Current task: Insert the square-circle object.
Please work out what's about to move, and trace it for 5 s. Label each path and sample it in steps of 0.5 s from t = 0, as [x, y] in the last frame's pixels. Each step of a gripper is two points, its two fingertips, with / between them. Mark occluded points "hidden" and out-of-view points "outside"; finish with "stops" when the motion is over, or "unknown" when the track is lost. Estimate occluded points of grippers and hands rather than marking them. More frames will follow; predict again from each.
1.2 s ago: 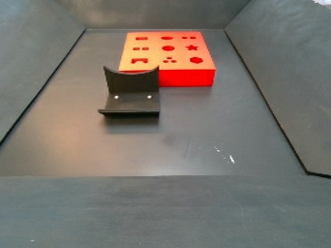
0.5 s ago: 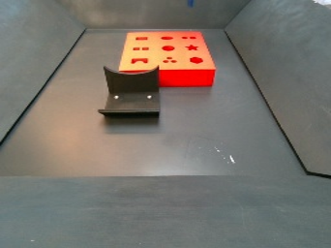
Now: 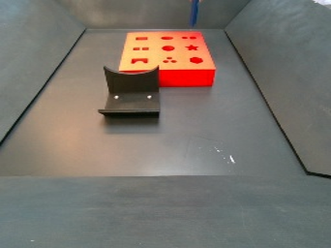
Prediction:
blue two-pronged square-circle peg: [194, 9] [194, 10] [193, 11] [192, 12] [189, 14] [189, 16] [191, 18] [191, 23] [192, 28] [190, 36] [191, 37]
robot gripper: [200, 2]/[190, 1] [198, 4]/[191, 3] [196, 7]/[192, 5] [194, 9]/[192, 7] [190, 12]/[189, 9] [189, 14]/[189, 11] [191, 17]/[191, 14] [192, 21]/[191, 19] [192, 27]/[192, 25] [191, 35]/[190, 32] [191, 36]/[191, 33]

